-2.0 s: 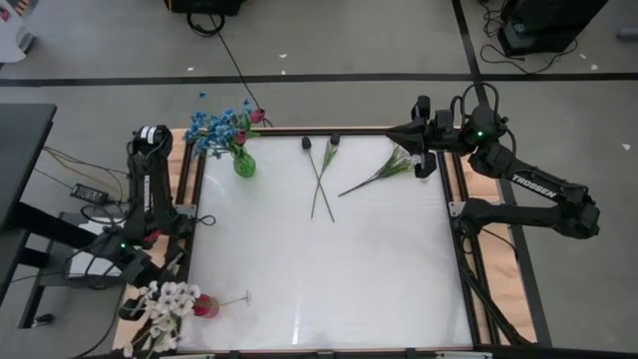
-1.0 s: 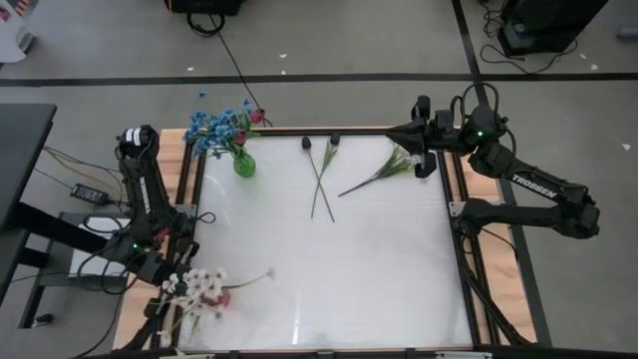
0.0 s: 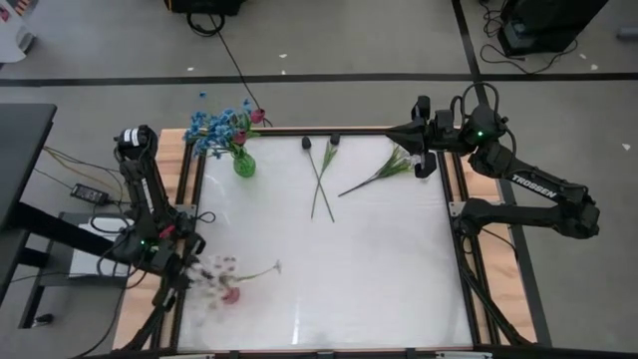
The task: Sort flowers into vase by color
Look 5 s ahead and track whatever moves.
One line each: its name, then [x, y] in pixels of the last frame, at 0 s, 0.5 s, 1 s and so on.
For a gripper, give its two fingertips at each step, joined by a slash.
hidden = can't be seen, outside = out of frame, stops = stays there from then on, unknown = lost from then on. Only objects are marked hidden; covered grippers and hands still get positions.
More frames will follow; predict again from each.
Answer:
robot's left gripper: [212, 280]/[209, 286] [201, 280]/[192, 295] [183, 265]/[176, 286] [200, 259]/[196, 282] [280, 229]/[279, 249] [316, 193]/[323, 203] [316, 175]/[326, 178] [319, 162]/[325, 163] [309, 162]/[315, 161] stops

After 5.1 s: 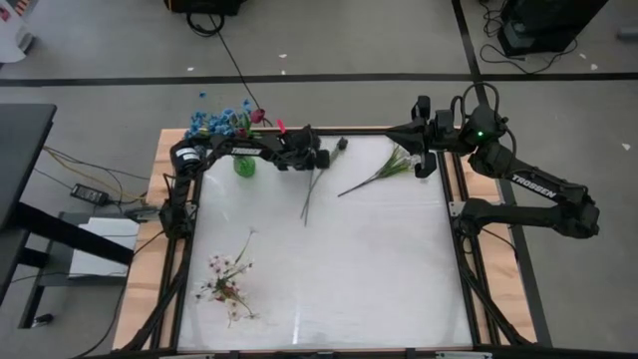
black tulip with bare stem: [312, 177] [326, 197] [326, 219] [283, 226] [229, 217] [200, 230] [190, 251] [190, 263] [200, 272] [213, 282] [212, 282]
robot's left gripper: [314, 165]/[314, 165] [327, 168]/[327, 168] [337, 223]/[337, 224] [303, 218]/[303, 219] [229, 209]/[229, 210] [203, 235]/[203, 235] [192, 257]/[192, 258] [189, 269]/[189, 269] [197, 276]/[197, 276] [209, 275]/[199, 284] [211, 276]/[195, 291]

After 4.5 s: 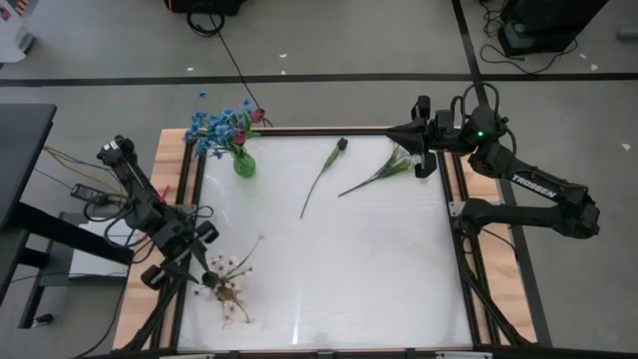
white flower sprig: [391, 169] [391, 169] [391, 169] [391, 169] [391, 169] [391, 169] [391, 169] [391, 169] [391, 169] [391, 169] [382, 158]
robot's left gripper: [209, 275]/[199, 284] [211, 276]/[195, 291] [214, 236]/[205, 253] [245, 228]/[241, 244] [290, 205]/[291, 219] [303, 200]/[306, 212] [318, 171]/[323, 179] [313, 167]/[319, 174] [310, 159]/[316, 167] [305, 157]/[310, 167] [302, 157]/[307, 167]
robot's right gripper: [387, 133]/[387, 129] [387, 133]/[387, 129] [387, 133]/[387, 129] [387, 133]/[387, 129] [387, 133]/[387, 129] [387, 133]/[387, 129] [395, 126]/[394, 123] [381, 148]/[382, 148] [386, 168]/[391, 172] [379, 168]/[387, 179] [386, 175]/[388, 178]

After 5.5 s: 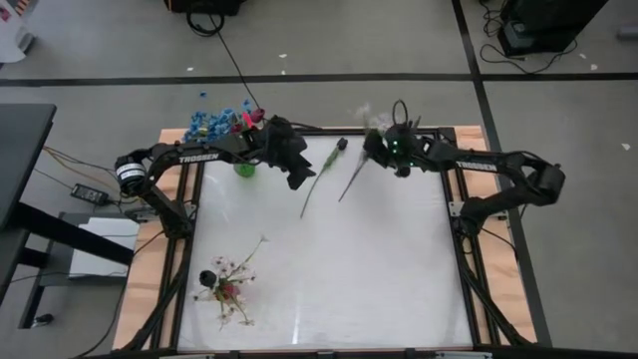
white flower sprig: [371, 146] [350, 124] [346, 125] [338, 127] [333, 133] [312, 124] [289, 142] [278, 156] [267, 166] [223, 174] [180, 182]
robot's left gripper: [310, 166]/[314, 174] [328, 152]/[330, 160] [335, 152]/[336, 160] [337, 156]/[337, 160] [339, 159]/[339, 160] [322, 151]/[322, 151] [293, 163]/[293, 163] [292, 170]/[292, 171] [291, 188]/[291, 188] [273, 192]/[273, 192] [217, 197]/[217, 197]
robot's right gripper: [368, 156]/[368, 156] [348, 138]/[349, 138] [343, 143]/[343, 142] [335, 145]/[335, 144] [334, 152]/[334, 152] [361, 147]/[364, 139] [396, 147]/[399, 139] [398, 171]/[397, 162] [398, 174]/[398, 164] [395, 175]/[395, 165] [392, 177]/[392, 166]

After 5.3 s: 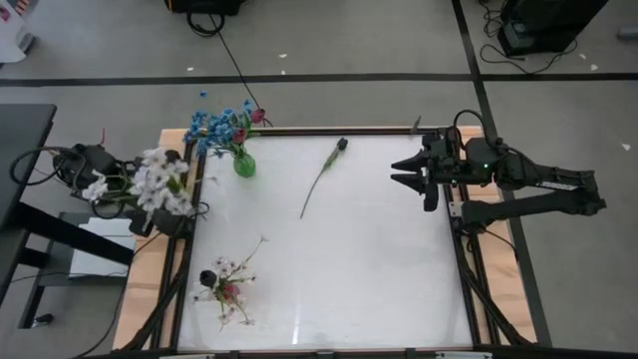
black tulip with bare stem: [211, 281] [211, 281] [211, 281] [211, 281] [211, 279] [210, 276] [213, 272] [215, 269] [218, 265] stops
white flower sprig: [155, 186] [166, 201] [167, 211] [164, 234] [170, 247] [178, 258] [181, 261] [183, 262] [185, 263] [183, 249] [188, 250]
robot's left gripper: [200, 205]/[200, 205] [202, 217]/[202, 217] [205, 238]/[205, 238] [198, 268]/[198, 268] [205, 274]/[205, 274] [208, 277]/[206, 278] [210, 277]/[201, 284] [218, 271]/[197, 287] [208, 260]/[185, 278] [202, 219]/[189, 239] [210, 220]/[199, 240]

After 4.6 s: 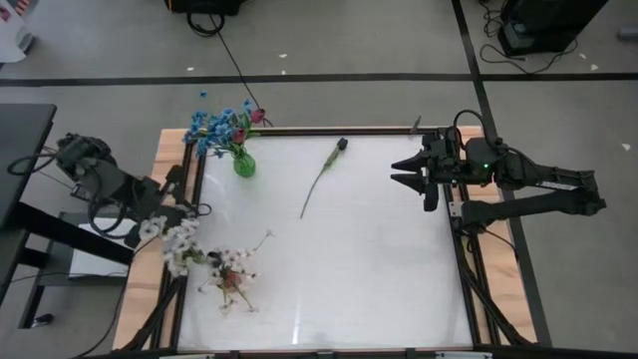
white flower sprig: [182, 246] [188, 248] [183, 236] [185, 233] [183, 233] [181, 244] [190, 261] [195, 270] [191, 274] [189, 269] [188, 262]
robot's left gripper: [202, 216]/[190, 236] [213, 226]/[203, 244] [209, 227]/[198, 245] [203, 245]/[189, 261] [205, 244]/[195, 259] [201, 256]/[200, 257] [209, 268]/[209, 269] [218, 274]/[213, 280] [208, 270]/[190, 291] [191, 235]/[174, 258] [199, 181]/[196, 205]

